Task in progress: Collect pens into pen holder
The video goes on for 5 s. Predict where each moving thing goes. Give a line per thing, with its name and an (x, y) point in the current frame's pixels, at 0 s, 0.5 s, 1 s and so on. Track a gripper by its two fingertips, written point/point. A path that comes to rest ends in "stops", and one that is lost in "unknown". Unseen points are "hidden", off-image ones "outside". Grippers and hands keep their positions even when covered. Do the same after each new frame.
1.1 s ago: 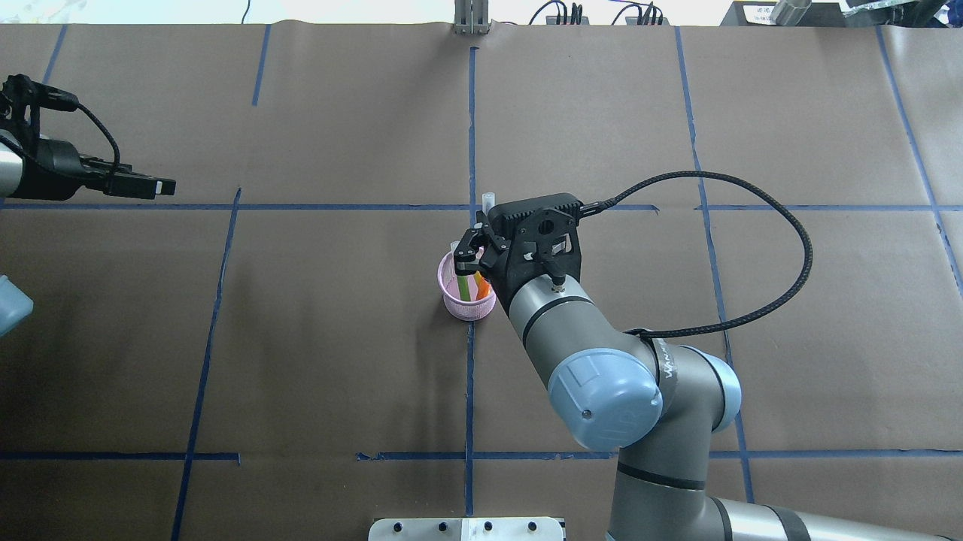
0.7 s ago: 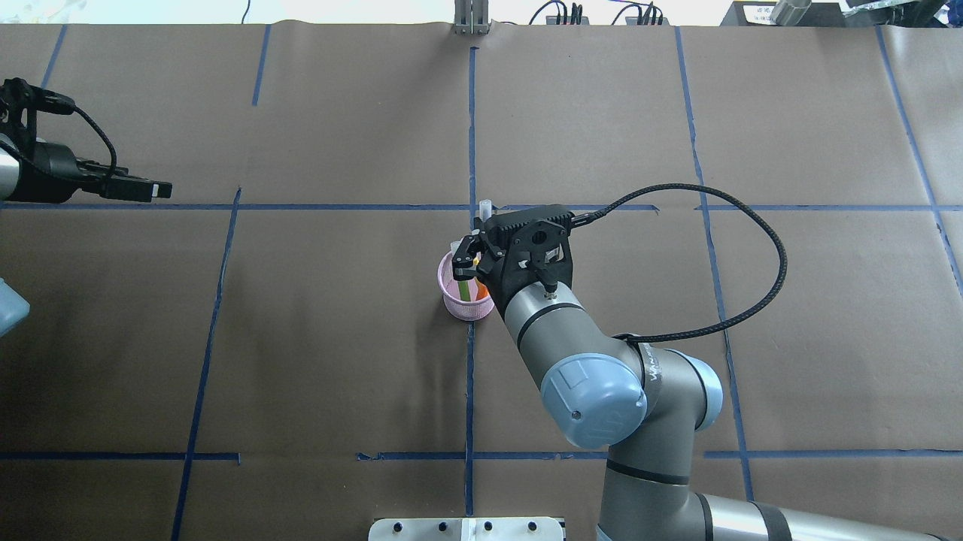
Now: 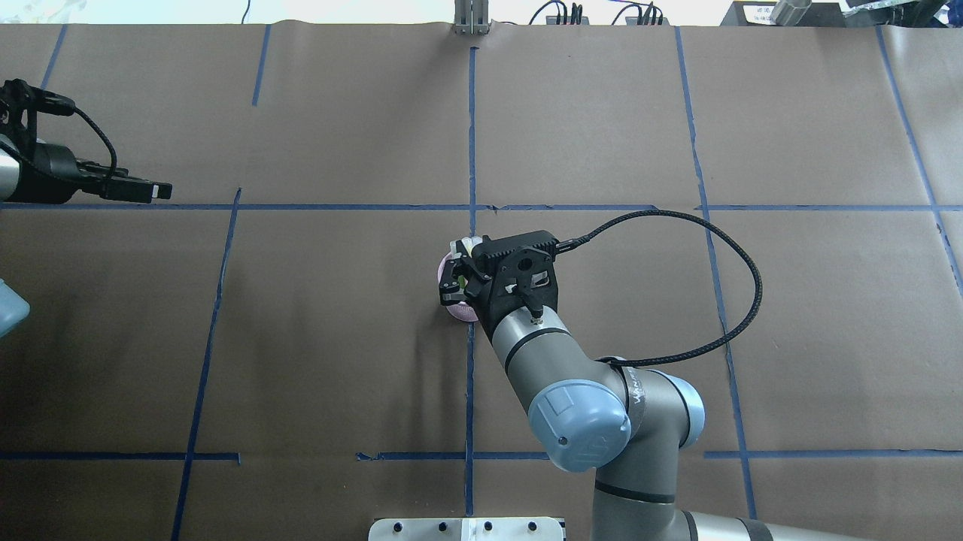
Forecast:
robot's left gripper: (130, 177)/(171, 192) (130, 176)/(171, 190) (110, 169)/(151, 181) (35, 147)/(80, 164) outside outside outside outside outside stops
robot's right gripper: (461, 245)/(481, 240) (430, 253)/(494, 239) (480, 246)/(542, 227) (634, 220)/(689, 202) (821, 207)/(877, 183) (942, 219)/outside outside outside outside outside outside

